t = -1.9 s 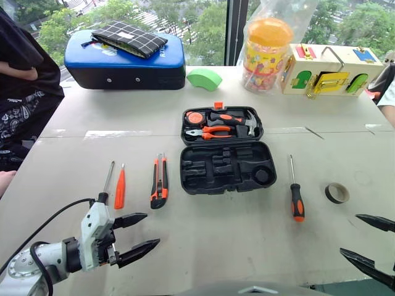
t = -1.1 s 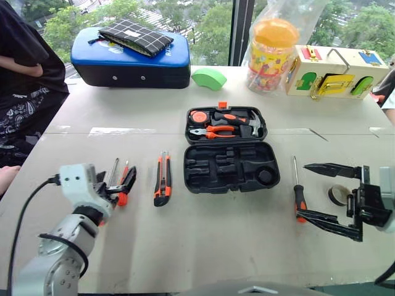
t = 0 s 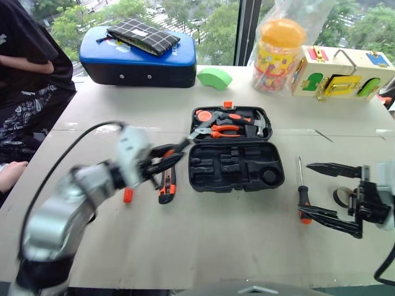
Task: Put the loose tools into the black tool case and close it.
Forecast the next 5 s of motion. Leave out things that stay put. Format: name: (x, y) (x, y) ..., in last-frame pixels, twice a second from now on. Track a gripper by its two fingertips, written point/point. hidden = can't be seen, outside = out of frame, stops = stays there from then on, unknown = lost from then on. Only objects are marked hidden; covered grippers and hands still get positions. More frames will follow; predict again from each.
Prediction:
black tool case: (235, 150) (230, 151) (229, 149) (227, 146) (229, 146) (224, 146) (225, 146) (221, 146) (217, 147) (213, 148) (213, 148)
black and orange screwdriver: (182, 144) (219, 150) (218, 150) (216, 146) (218, 147) (214, 147) (215, 147) (212, 147) (208, 148) (204, 149) (204, 150)
black and orange screwdriver: (303, 192) (299, 191) (299, 190) (300, 190) (301, 191) (296, 189) (297, 187) (271, 173) (245, 158) (227, 150) (224, 154)
orange tester screwdriver: (130, 182) hidden hidden (126, 184) hidden hidden (122, 186) (119, 188) (116, 190) (112, 192) hidden
orange and black utility knife: (168, 178) (162, 181) (164, 179) (164, 179) (167, 178) (161, 181) (161, 181) (158, 183) (154, 185) (151, 187) (150, 187)
black tape roll: (344, 197) (340, 194) (341, 194) (341, 194) (343, 195) (338, 193) (339, 193) (335, 191) (331, 189) (327, 187) (328, 186)
left gripper: (177, 146)/(184, 154) (207, 150)/(207, 155) (207, 147)/(206, 153) (209, 140)/(206, 147) (216, 147)/(215, 151) (226, 146)/(228, 157) (225, 170)/(227, 202) (199, 173)/(207, 203) (174, 176)/(187, 204) (159, 178)/(175, 203) (160, 177)/(176, 203)
right gripper: (306, 165)/(298, 208) (349, 160)/(330, 196) (350, 162)/(331, 197) (345, 161)/(326, 195) (341, 164)/(322, 198) (349, 171)/(319, 192) (305, 187)/(292, 199) (281, 172)/(273, 182) (256, 156)/(253, 165) (238, 146)/(239, 153) (233, 143)/(236, 149)

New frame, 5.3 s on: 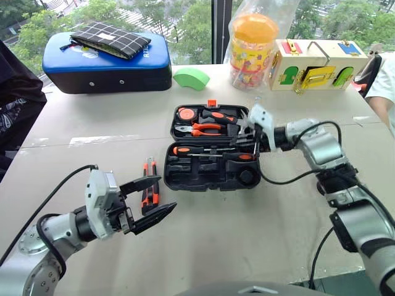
black tool case: (212, 149) (213, 149) (218, 148) (219, 148) (219, 148) (220, 148) (220, 147) (221, 148) (221, 149) (218, 149) (222, 148)
black and orange screwdriver: (204, 150) (204, 151) (210, 149) (211, 149) (212, 149) (213, 149) (213, 149) (214, 149) (212, 150) (210, 150) (214, 149)
black and orange screwdriver: (222, 157) (223, 158) (227, 157) (228, 157) (229, 157) (230, 157) (230, 157) (231, 157) (230, 158) (228, 157) (231, 157)
orange tester screwdriver: hidden hidden (116, 191) (141, 181) (172, 171) (202, 160) (203, 160) (206, 161) (204, 162) (199, 162) (202, 160)
orange and black utility knife: (150, 187) (151, 187) (156, 184) (156, 184) (157, 184) (158, 183) (159, 183) (160, 182) (159, 183) (157, 184) (164, 180)
black tape roll: (328, 186) hidden (333, 190) (334, 191) (335, 191) (336, 192) (336, 191) (337, 191) (335, 191) (333, 190) (337, 192)
left gripper: (161, 177)/(177, 203) (142, 182)/(162, 198) (101, 189)/(131, 184) (130, 182)/(152, 180) (165, 169)/(176, 173) (200, 157)/(199, 165) (201, 155)/(200, 163) (205, 153)/(204, 157) (198, 156)/(196, 159) (172, 154)/(177, 158) (149, 163)/(169, 169)
right gripper: (230, 141)/(235, 147) (233, 150)/(233, 164) (242, 147)/(239, 184) (260, 152)/(254, 190) (278, 158)/(268, 195) (296, 163)/(281, 200) (296, 160)/(280, 197) (294, 158)/(278, 195) (292, 159)/(277, 195) (289, 161)/(275, 197) (285, 161)/(273, 198)

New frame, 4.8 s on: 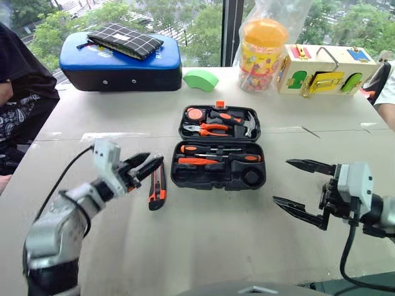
orange and black utility knife: (158, 183) (176, 176) (195, 171) (215, 165) (213, 172) (213, 176) (213, 176) (213, 176) (212, 176) (209, 176) (206, 178)
black tape roll: (334, 191) (337, 192) (338, 193) (339, 194) (339, 194) (339, 194) (339, 194) (339, 194) (335, 191) (308, 178) (251, 166)
left gripper: (150, 154)/(164, 157) (161, 162)/(177, 170) (183, 160)/(189, 172) (204, 158)/(201, 173) (204, 152)/(202, 168) (207, 150)/(206, 163) (217, 156)/(216, 177) (228, 162)/(227, 191) (233, 168)/(233, 202) (221, 167)/(227, 199) (189, 178)/(200, 208)
right gripper: (286, 161)/(272, 197) (290, 164)/(277, 201) (297, 168)/(285, 206) (305, 173)/(292, 212) (307, 172)/(292, 210) (308, 172)/(293, 208) (319, 179)/(302, 207) (330, 186)/(311, 205) (332, 190)/(316, 200) (302, 178)/(297, 183) (246, 163)/(243, 173)

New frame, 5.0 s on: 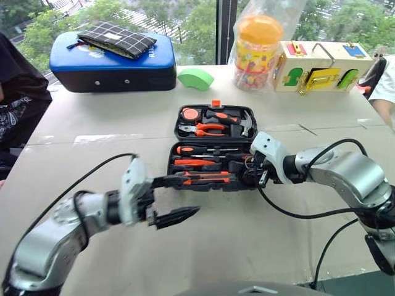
black tool case: (215, 149) (216, 149) (219, 148) (216, 148) (215, 149) (216, 156) (218, 163) (219, 163) (218, 159) stops
black tape roll: (251, 166) (251, 176) (252, 176) (249, 176) (248, 175) hidden hidden hidden hidden hidden hidden
left gripper: (189, 178)/(200, 208) (179, 184)/(189, 216) (167, 143)/(185, 152) (187, 118)/(189, 121) (180, 124)/(180, 128) (164, 142)/(165, 145) (148, 159)/(149, 162) (163, 169)/(163, 171) (184, 165)/(184, 168) (194, 164)/(194, 167) (197, 164)/(197, 167)
right gripper: (246, 163)/(243, 173) (248, 173)/(243, 183) (252, 133)/(241, 147) (255, 123)/(255, 127) (252, 131)/(252, 134) (271, 153)/(271, 156) (290, 175)/(289, 179) (276, 184)/(276, 188) (261, 180)/(260, 183) (263, 183)/(262, 186) (236, 176)/(236, 179)

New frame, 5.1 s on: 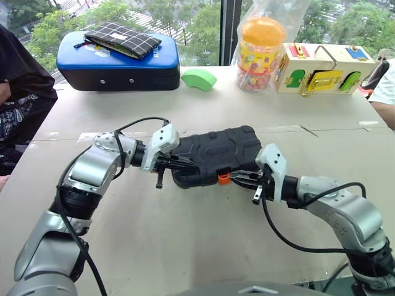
black tool case: (218, 157) (217, 157) (218, 157) (219, 157) (216, 155) (213, 151) (213, 150) (209, 149) stops
right gripper: (230, 174)/(230, 178) (223, 172)/(222, 176) (235, 177)/(234, 180) (250, 182)/(249, 185) (255, 178)/(254, 181) (250, 174)/(249, 177) (229, 176)/(229, 179) (225, 165)/(225, 168) (228, 162)/(228, 165) (229, 166)/(228, 169) (226, 164)/(226, 167)

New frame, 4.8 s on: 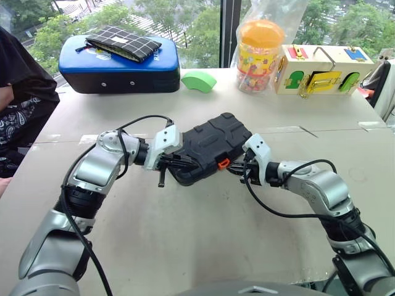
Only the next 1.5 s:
left gripper: (199, 163)/(198, 166) (201, 163)/(201, 166) (197, 163)/(199, 170) (154, 184)/(169, 202)
right gripper: (227, 166)/(226, 169) (225, 161)/(225, 164) (241, 144)/(237, 153) (312, 166)/(299, 195)

